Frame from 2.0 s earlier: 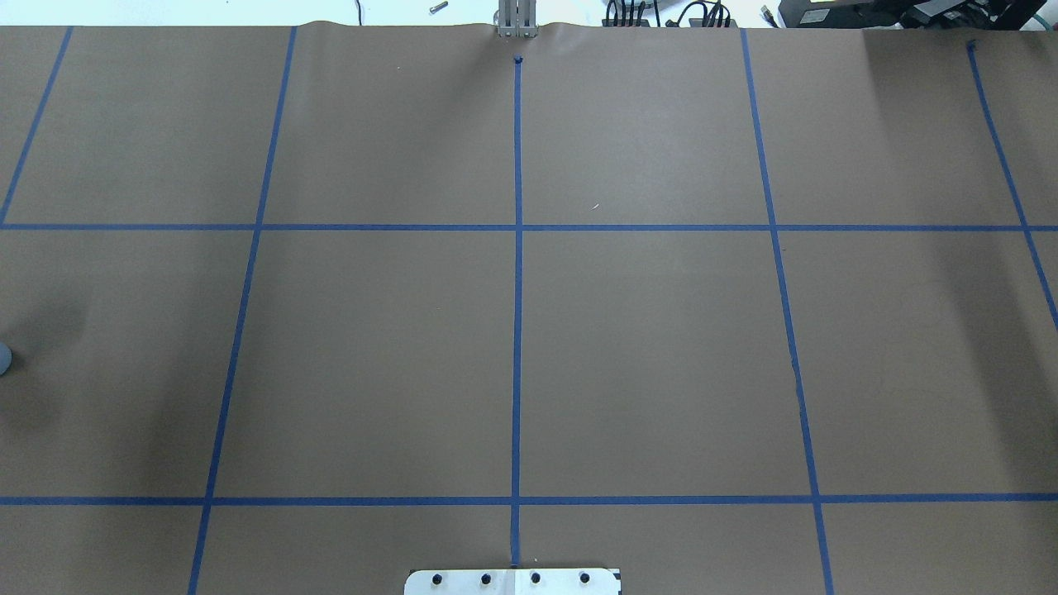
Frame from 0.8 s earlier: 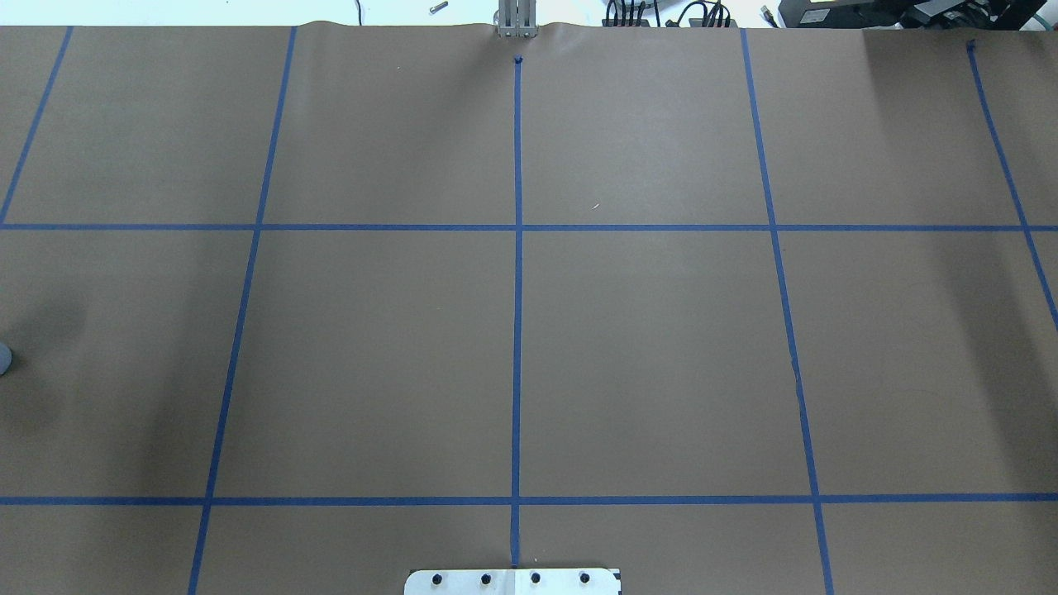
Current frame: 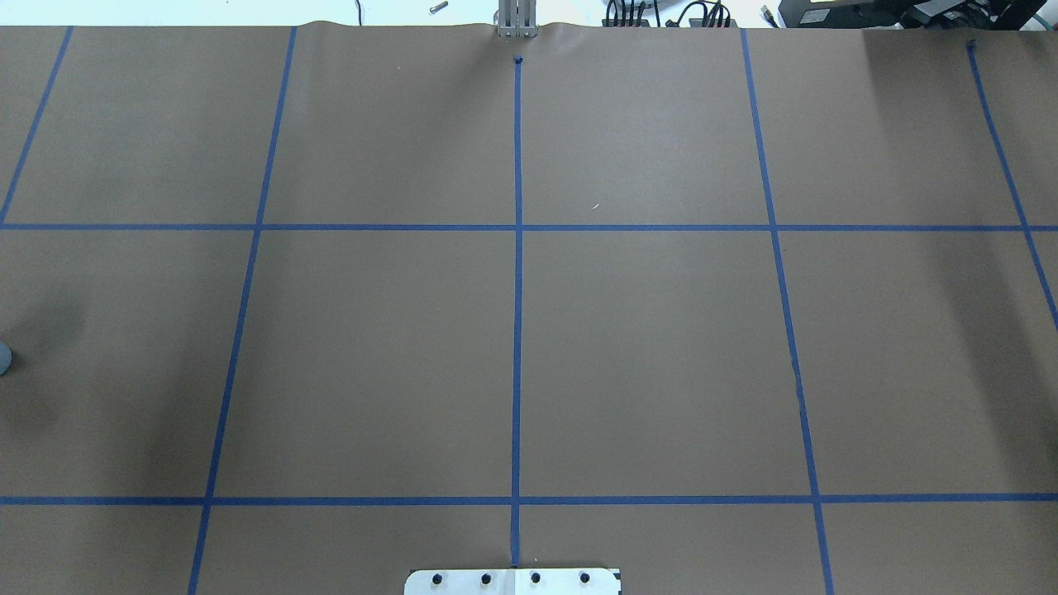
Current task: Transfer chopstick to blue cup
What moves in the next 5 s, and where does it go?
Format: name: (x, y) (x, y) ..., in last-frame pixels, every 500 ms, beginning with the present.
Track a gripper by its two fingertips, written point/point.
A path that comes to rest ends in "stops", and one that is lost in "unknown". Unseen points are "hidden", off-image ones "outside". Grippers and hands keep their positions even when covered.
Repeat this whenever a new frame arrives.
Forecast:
blue cup: (2, 357) (2, 357) (2, 357) (2, 357) (2, 357) (4, 349) (13, 316) (102, 235) (304, 176) (463, 202) (504, 237)
robot's left gripper: outside outside outside outside outside outside outside (26, 234)/(29, 233) (277, 176)/(281, 175) (457, 219)/(460, 218) (484, 251)/(487, 250)

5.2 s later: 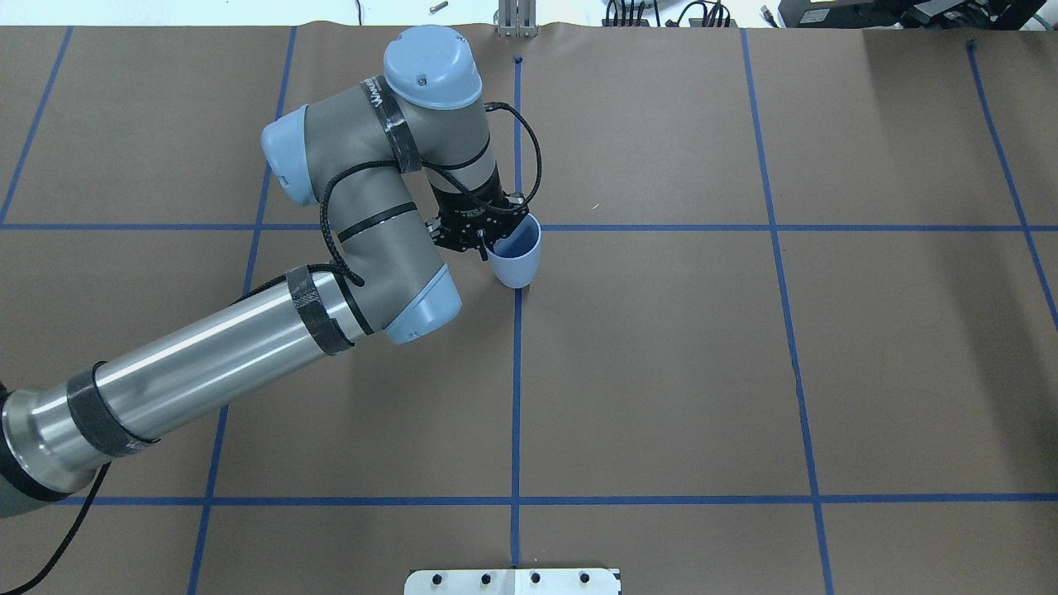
robot's left gripper: (487, 256)/(490, 255) (486, 263)/(503, 259) (463, 247)/(518, 230) (400, 203)/(464, 182) (389, 196)/(454, 175) (387, 191)/(452, 171) (381, 192)/(446, 172) stops

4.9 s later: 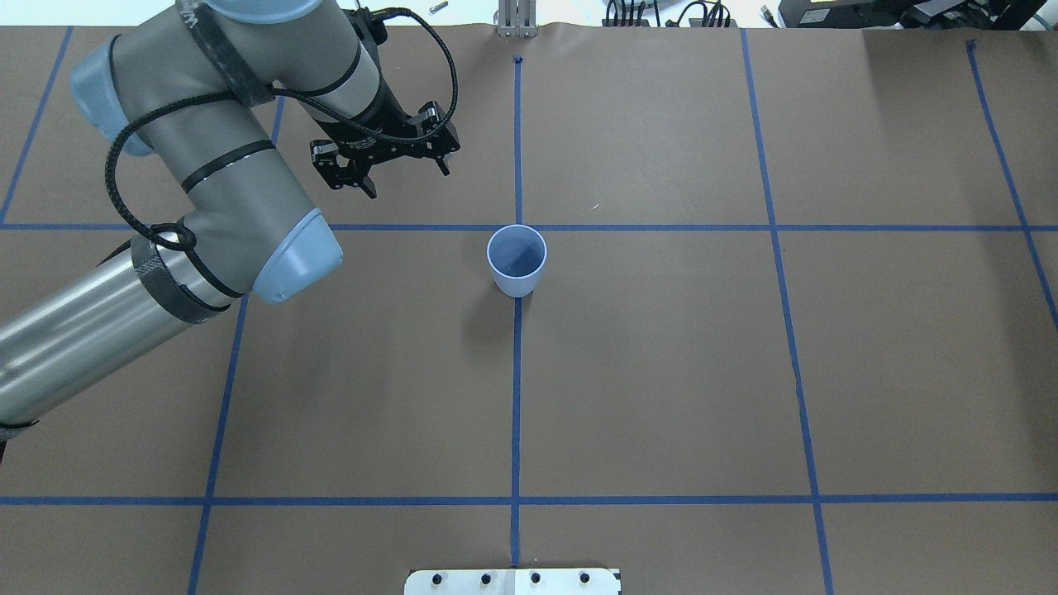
pink chopstick: hidden hidden hidden hidden hidden hidden hidden hidden (816, 21) (696, 57) (624, 107)
robot's left gripper: (377, 192)/(444, 171) (379, 192)/(445, 171) (383, 190)/(449, 169) (386, 188)/(453, 167) (386, 188)/(453, 167) (380, 188)/(447, 167) (342, 175)/(409, 159) (188, 107)/(255, 99) (33, 96)/(100, 96) outside outside
robot's right gripper: outside outside outside outside outside outside outside (1040, 37)/(1048, 45) (835, 29)/(843, 36) (692, 75)/(701, 81) (571, 183)/(581, 187)

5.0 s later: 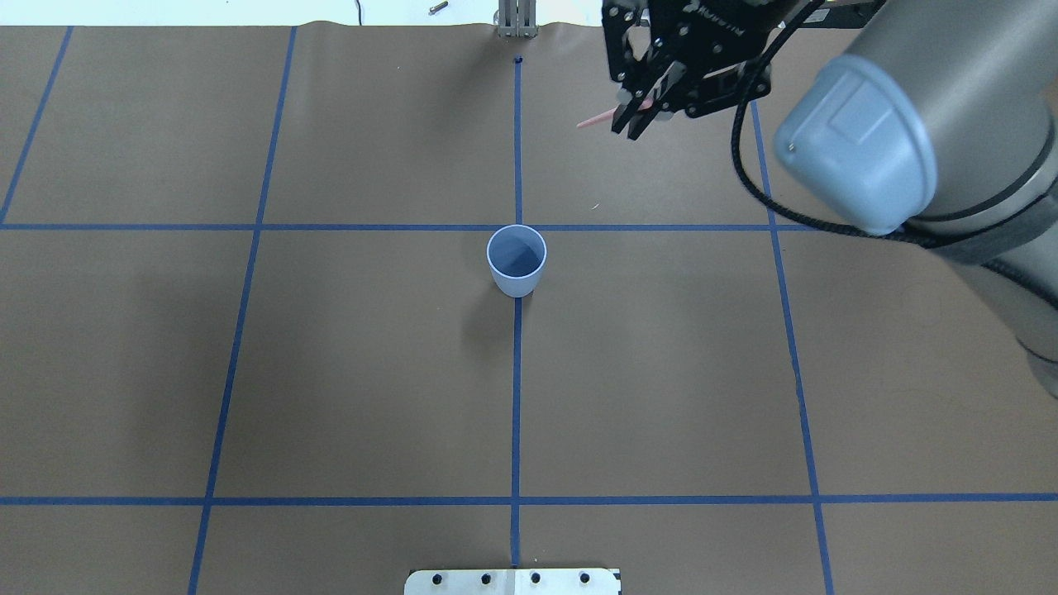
pink chopstick: (617, 112) (528, 212) (519, 252) (524, 265) (521, 273) stops
robot's right gripper: (564, 191)/(574, 194) (515, 226)/(525, 228) (508, 265)/(518, 267) (516, 281)/(525, 283) (512, 286)/(520, 287) (504, 279)/(516, 281) (479, 242)/(548, 255) (542, 202)/(610, 208) (732, 163)/(789, 153) (965, 181)/(1025, 166) outside

